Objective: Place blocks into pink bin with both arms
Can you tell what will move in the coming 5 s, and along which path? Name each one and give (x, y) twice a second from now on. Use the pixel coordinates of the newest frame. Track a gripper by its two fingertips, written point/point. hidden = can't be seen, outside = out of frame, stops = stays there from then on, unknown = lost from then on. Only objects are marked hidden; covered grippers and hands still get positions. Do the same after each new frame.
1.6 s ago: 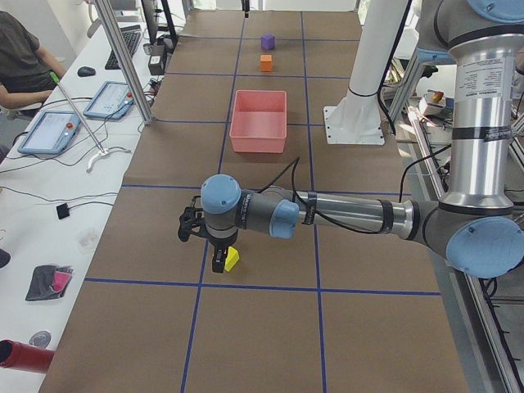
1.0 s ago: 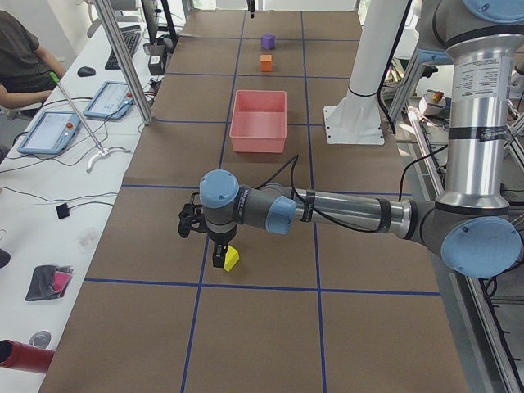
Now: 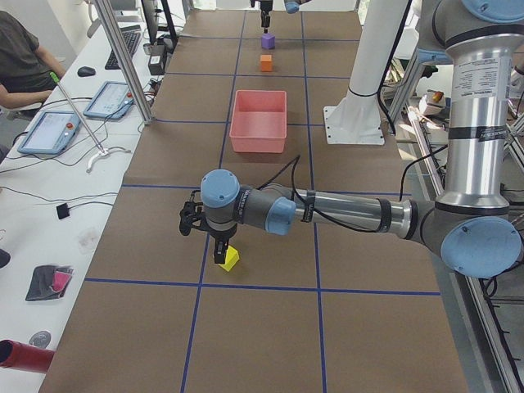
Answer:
robot's left gripper: (222, 258)/(226, 230) (223, 260)/(227, 233) (224, 263)/(228, 235) (224, 263)/(228, 235) (224, 264)/(228, 236) (224, 264)/(228, 236) (224, 264)/(228, 236) (224, 263)/(228, 236) (224, 264)/(228, 236) (223, 263)/(227, 235) (221, 245)/(226, 219)
robot's right gripper: (265, 35)/(263, 29) (270, 46)/(265, 40) (271, 46)/(262, 40) (270, 45)/(260, 40) (269, 40)/(260, 34) (271, 38)/(267, 31) (269, 39)/(269, 32) (265, 41)/(266, 34) (267, 45)/(268, 38) (268, 47)/(268, 40) (263, 46)/(263, 42)

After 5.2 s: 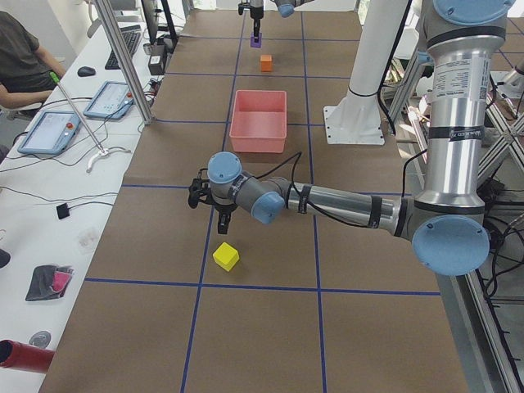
purple block: (255, 40) (245, 49) (251, 64) (258, 81) (262, 93) (264, 101) (266, 104) (268, 107) (270, 110) stops
pink block: hidden (273, 197) (273, 197) (273, 197) (273, 197) (273, 197) (268, 170) (262, 142) (256, 113) (255, 112) (257, 117)
robot's left gripper: (224, 230)/(229, 206) (247, 204)/(253, 184) (263, 199)/(268, 180) (269, 201)/(274, 184) (271, 204)/(275, 187) (271, 201)/(275, 189) (270, 172)/(272, 161) (252, 122)/(252, 110) (253, 114)/(252, 104) (258, 123)/(257, 114) (259, 126)/(258, 117)
robot's right gripper: (257, 44)/(257, 40) (245, 51)/(247, 47) (249, 73)/(252, 69) (258, 88)/(260, 83) (263, 98)/(265, 92) (264, 104)/(266, 98) (267, 108)/(269, 99) (260, 97)/(264, 88) (245, 64)/(251, 57) (250, 61)/(255, 52) (255, 61)/(256, 51)

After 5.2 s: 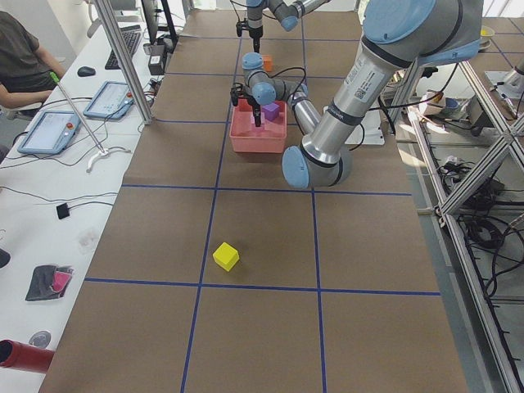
orange block: (266, 63) (266, 63) (266, 63) (266, 63) (261, 65) (255, 68) (257, 79) (270, 103) (272, 116) (273, 130) (273, 130)
robot's left gripper: (258, 126)/(257, 116) (257, 128)/(256, 114) (257, 127)/(256, 114) (257, 127)/(256, 113) (246, 125)/(246, 110) (229, 152)/(235, 136) (201, 203)/(214, 185) (181, 244)/(198, 225) (185, 256)/(201, 235) (194, 260)/(208, 238) (211, 259)/(224, 238)
robot's right gripper: (257, 61)/(257, 50) (260, 63)/(260, 53) (262, 65)/(262, 56) (265, 66)/(264, 58) (265, 67)/(265, 62) (251, 69)/(253, 63) (253, 82)/(257, 76) (268, 109)/(271, 102) (271, 125)/(275, 119) (273, 128)/(277, 121) (268, 124)/(273, 114)

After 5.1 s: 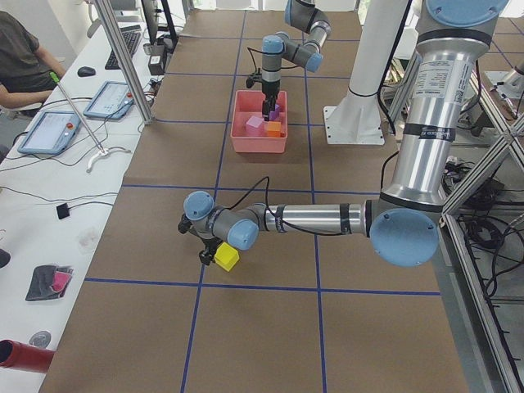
yellow block: (226, 256) (227, 257) (225, 240) (239, 191) (258, 136) (270, 110) (275, 114) stops
robot's left gripper: (213, 260)/(227, 239) (220, 263)/(233, 243) (224, 253)/(232, 239) (215, 173)/(218, 159) (247, 113)/(247, 101) (276, 114)/(276, 104) (275, 115)/(274, 102) (262, 119)/(262, 101) (247, 155)/(252, 135) (230, 218)/(240, 197) (231, 254)/(239, 229)
robot's right gripper: (267, 123)/(272, 113) (262, 117)/(267, 108) (248, 94)/(255, 87) (238, 62)/(243, 56) (237, 49)/(240, 43) (238, 48)/(241, 41) (238, 47)/(242, 40) (238, 43)/(241, 35) (241, 27)/(242, 19) (251, 17)/(251, 9) (256, 15)/(256, 7)

